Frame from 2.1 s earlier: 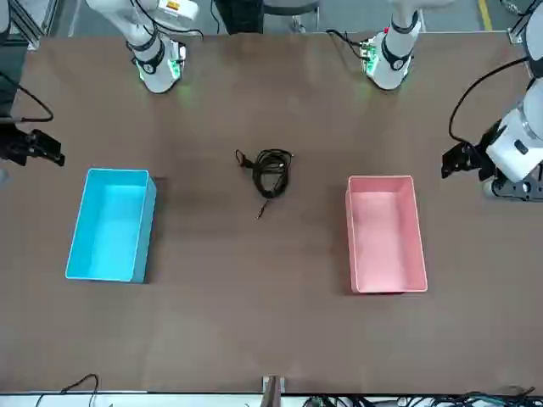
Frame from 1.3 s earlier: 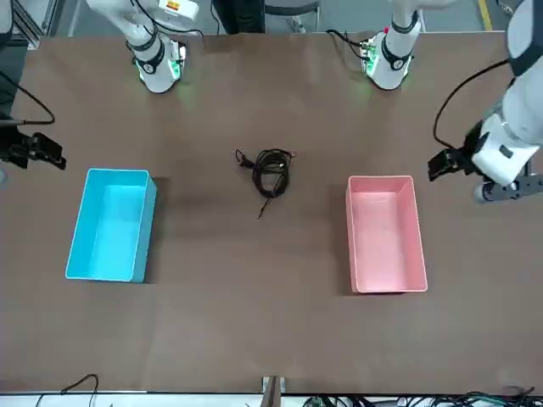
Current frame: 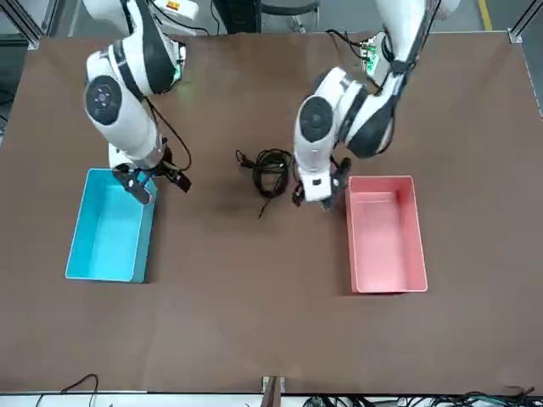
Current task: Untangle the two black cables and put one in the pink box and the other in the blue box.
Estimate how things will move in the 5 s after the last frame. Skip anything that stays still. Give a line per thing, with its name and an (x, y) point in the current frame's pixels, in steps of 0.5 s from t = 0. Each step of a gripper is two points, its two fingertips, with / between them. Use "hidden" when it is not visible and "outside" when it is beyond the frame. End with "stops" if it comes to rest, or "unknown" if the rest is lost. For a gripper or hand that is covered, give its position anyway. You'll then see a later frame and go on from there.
large coiled black cable: (272, 175) (272, 175) (272, 175) (272, 175) (271, 176) (269, 178) (267, 178) (265, 178) (260, 174) (254, 168) (254, 168)
small bundled black cable: (257, 163) (257, 163) (257, 163) (257, 163) (257, 163) (254, 170) (251, 172) (249, 175) (242, 170) (233, 164) (233, 164)
left gripper: (148, 201)/(126, 178) (167, 198)/(148, 177) (180, 193)/(159, 174) (182, 192)/(160, 173) (182, 192)/(160, 173) (182, 192)/(160, 173) (180, 191)/(161, 171) (179, 191)/(163, 170) (182, 186)/(171, 165) (187, 181)/(179, 159) (187, 178)/(181, 157)
right gripper: (327, 208)/(344, 170) (300, 204)/(304, 172) (286, 195)/(288, 169) (283, 194)/(285, 171) (283, 192)/(284, 176) (283, 187)/(283, 181) (283, 188)/(284, 182) (283, 189)/(284, 183) (280, 185)/(281, 179) (277, 180)/(277, 174) (278, 181)/(279, 175)

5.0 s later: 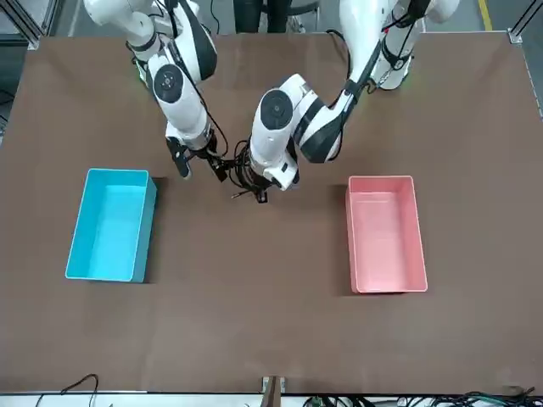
large coiled black cable: (254, 168) (253, 169) (252, 169) (262, 173) (289, 183) (328, 194) (369, 206) (384, 217) (381, 232) stops
small bundled black cable: (233, 164) (232, 160) (230, 156) (208, 152) (155, 148) (113, 159) (103, 191) (115, 219) (124, 239) stops
left gripper: (187, 178)/(181, 157) (185, 178)/(178, 157) (182, 177)/(175, 156) (153, 184)/(144, 162) (87, 202)/(72, 179) (38, 226)/(20, 204) (36, 258)/(19, 239) (56, 282)/(39, 263) (61, 283)/(41, 263) (64, 275)/(42, 257) (20, 227)/(12, 215)
right gripper: (278, 181)/(279, 175) (279, 181)/(279, 175) (279, 181)/(280, 175) (290, 189)/(291, 183) (315, 206)/(317, 200) (355, 226)/(358, 220) (397, 243)/(400, 237) (408, 254)/(413, 242) (420, 263)/(427, 233) (464, 236)/(465, 209) (480, 184)/(518, 172)

